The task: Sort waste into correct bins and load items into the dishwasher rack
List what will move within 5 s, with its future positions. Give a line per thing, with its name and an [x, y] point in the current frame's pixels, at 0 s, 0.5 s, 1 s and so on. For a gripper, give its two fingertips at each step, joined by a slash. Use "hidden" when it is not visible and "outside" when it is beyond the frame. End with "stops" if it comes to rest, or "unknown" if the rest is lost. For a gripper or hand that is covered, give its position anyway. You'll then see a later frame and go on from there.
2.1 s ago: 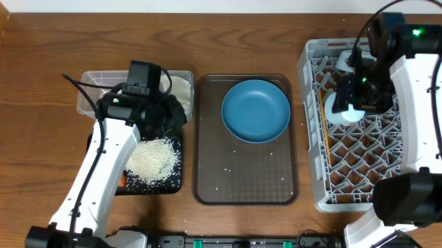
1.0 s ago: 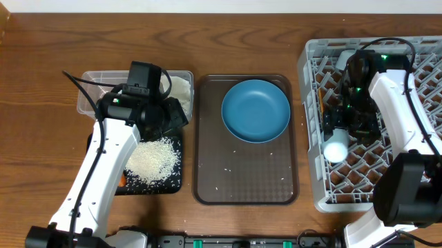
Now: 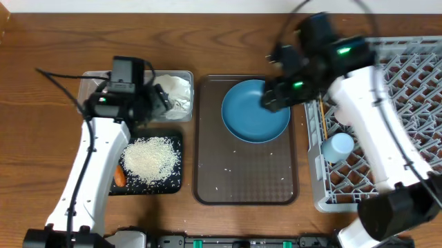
dark blue plate: [256, 111] [256, 111] [256, 110] [259, 111] [286, 109] [342, 99] [399, 88] [404, 92] [409, 107] [410, 119] [410, 122]
robot's left gripper: [139, 112]/[164, 98] [111, 118]/[140, 99] stops
robot's right gripper: [257, 105]/[281, 97] [225, 125]/[246, 114] [222, 130]/[239, 122] [230, 133]/[235, 130] [221, 121]/[221, 121] [303, 85]/[303, 85] [399, 80]/[399, 80] [401, 80]/[401, 80] outside/[440, 102] outside outside

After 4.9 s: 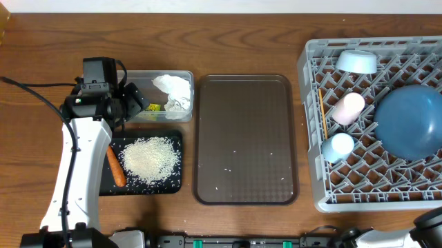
robot's right gripper: outside [392, 54]/[390, 49] [339, 30]/[328, 40] [257, 34]/[266, 51] [241, 85]/[274, 76] [266, 95]/[304, 80] [268, 96]/[306, 82] [366, 123]/[426, 108] [361, 156]/[410, 161] [335, 139]/[375, 142] [328, 139]/[367, 141]

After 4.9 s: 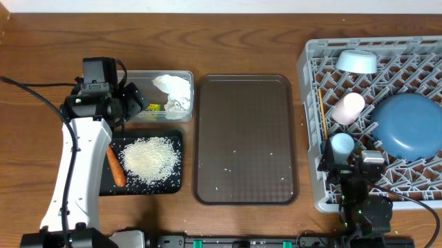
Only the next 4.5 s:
robot's left gripper: [111, 118]/[140, 98] [111, 118]/[140, 98] [109, 117]/[139, 97] [100, 123]/[139, 108] [109, 169]/[144, 160] [131, 138]/[160, 134] [129, 141]/[162, 138] stops

